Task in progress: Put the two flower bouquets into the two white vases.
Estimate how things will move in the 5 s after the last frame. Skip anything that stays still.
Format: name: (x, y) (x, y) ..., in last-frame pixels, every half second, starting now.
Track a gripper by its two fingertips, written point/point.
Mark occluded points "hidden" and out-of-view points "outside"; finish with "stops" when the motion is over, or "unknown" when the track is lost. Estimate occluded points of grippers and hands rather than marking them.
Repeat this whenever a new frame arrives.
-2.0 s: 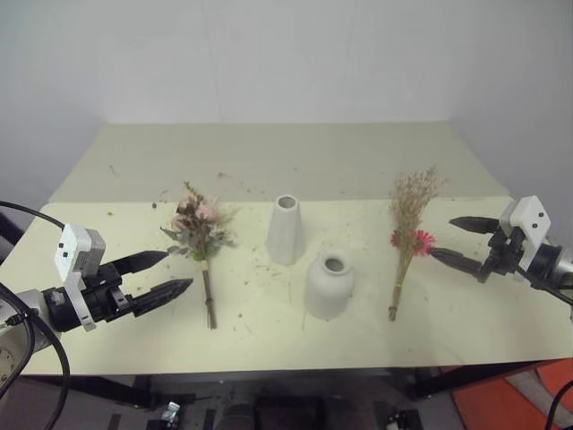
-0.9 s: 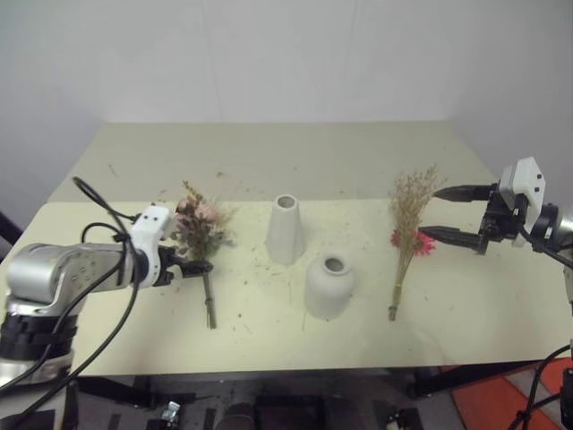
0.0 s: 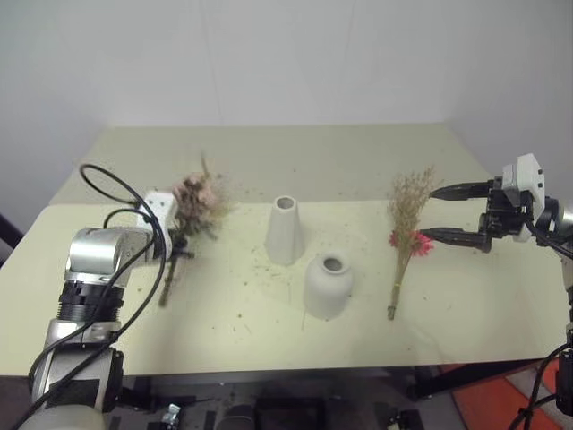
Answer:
pale pink rose bouquet: (191, 213) (235, 56) (309, 34) (315, 52) (312, 84) (307, 108) (306, 140) (307, 140) (301, 139) stops
dried grass bouquet with bright pink flower: (409, 231) (413, 231) (411, 231) (411, 231) (411, 231) (411, 231) (411, 231) (411, 231) (406, 228) (404, 228) (374, 234)
left gripper: (185, 240)/(187, 244) (231, 122)/(237, 125) (304, 95)/(311, 99) (307, 118)/(314, 122) (303, 153)/(309, 157) (286, 162)/(312, 174) (261, 193)/(285, 220) (255, 214)/(259, 260) (267, 224)/(264, 269) (269, 225)/(265, 270) (271, 226)/(267, 271)
right gripper: (429, 194)/(418, 231) (416, 193)/(409, 227) (414, 192)/(406, 227) (413, 194)/(406, 230) (414, 192)/(406, 228) (414, 192)/(405, 228) (414, 194)/(405, 230) (431, 221)/(413, 242) (399, 266)/(393, 273) (392, 273)/(389, 282) (395, 273)/(393, 280)

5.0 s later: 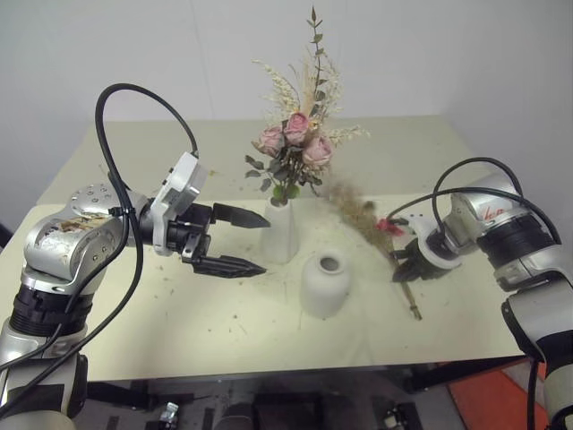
dried grass bouquet with bright pink flower: (374, 234) (441, 140) (452, 96) (425, 95) (399, 94) (378, 112) (365, 137) (358, 147) (352, 154) (328, 174) (306, 192)
left gripper: (271, 226)/(267, 271) (276, 221)/(271, 266) (271, 226)/(263, 272) (259, 236)/(251, 283) (248, 246)/(239, 294) (240, 244)/(234, 294) (237, 241)/(232, 292) (235, 240)/(231, 291) (235, 240)/(231, 290) (212, 239)/(213, 288) (184, 237)/(191, 285)
right gripper: (395, 273)/(393, 280) (417, 204)/(413, 213) (400, 186)/(400, 192) (371, 197)/(370, 202) (342, 208)/(341, 213) (329, 222)/(327, 229) (334, 230)/(327, 259) (340, 226)/(334, 262) (345, 219)/(342, 255) (375, 220)/(372, 255) (408, 220)/(403, 253)

